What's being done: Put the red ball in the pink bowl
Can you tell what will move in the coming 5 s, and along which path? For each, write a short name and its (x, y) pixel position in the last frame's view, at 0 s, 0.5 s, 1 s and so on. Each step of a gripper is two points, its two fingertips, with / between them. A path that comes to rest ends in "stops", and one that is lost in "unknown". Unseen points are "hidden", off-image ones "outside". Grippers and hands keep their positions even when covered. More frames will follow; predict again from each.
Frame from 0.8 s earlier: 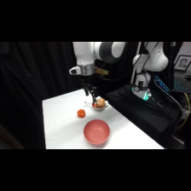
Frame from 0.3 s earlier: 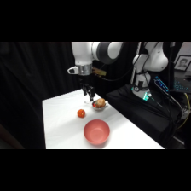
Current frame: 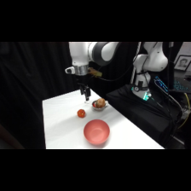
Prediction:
red ball: (81, 113) (81, 113) (81, 113) (81, 113) (81, 113) (81, 113) (81, 113) (80, 112) (79, 107) (79, 103) (82, 105)
black robot gripper: (82, 94)/(87, 101) (79, 98)/(83, 104) (78, 101)/(81, 108) (79, 105)/(81, 112) (79, 108)/(81, 114) (80, 111)/(82, 116) (80, 111)/(82, 115) (80, 110)/(81, 113) (78, 106)/(80, 109) (78, 102)/(80, 105) (81, 103)/(83, 106)

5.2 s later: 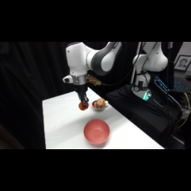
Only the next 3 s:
red ball: (84, 106) (89, 112) (94, 117) (96, 121) (97, 126) (96, 130) (94, 129)
black robot gripper: (82, 104)/(85, 107) (88, 110)/(91, 113) (92, 115)/(96, 118) (95, 119)/(98, 123) (95, 123)/(99, 127) (94, 123)/(100, 129) (92, 120)/(102, 128)

